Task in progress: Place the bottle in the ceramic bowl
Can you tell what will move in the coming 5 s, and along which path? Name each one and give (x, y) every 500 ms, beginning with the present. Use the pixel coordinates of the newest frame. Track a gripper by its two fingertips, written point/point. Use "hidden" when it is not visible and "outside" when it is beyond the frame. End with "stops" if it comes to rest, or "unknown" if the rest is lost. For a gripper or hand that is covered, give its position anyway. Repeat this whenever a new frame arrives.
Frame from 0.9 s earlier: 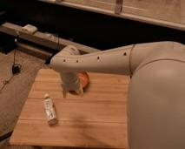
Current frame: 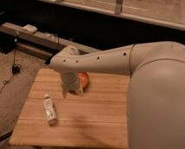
clear plastic bottle: (50, 110) (50, 110) (50, 110) (50, 110) (50, 110) (50, 110) (50, 110) (48, 111) (47, 110) (45, 99) (47, 85)
robot's right gripper: (66, 99)/(83, 97) (65, 99)/(83, 97) (65, 99)/(83, 97) (51, 107)/(69, 102) (44, 113)/(62, 106) (41, 115)/(58, 108) (40, 117)/(56, 110) (41, 118)/(55, 111) (47, 114)/(49, 113) (45, 104)/(46, 103) (48, 89)/(49, 89)

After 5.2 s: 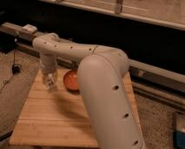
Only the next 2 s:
clear plastic bottle: (49, 80) (60, 73) (69, 71) (73, 72) (74, 75)
robot's right gripper: (51, 84)/(52, 84) (59, 76)/(60, 76) (70, 73)/(72, 73) (69, 77)/(80, 76) (67, 77)/(82, 76)

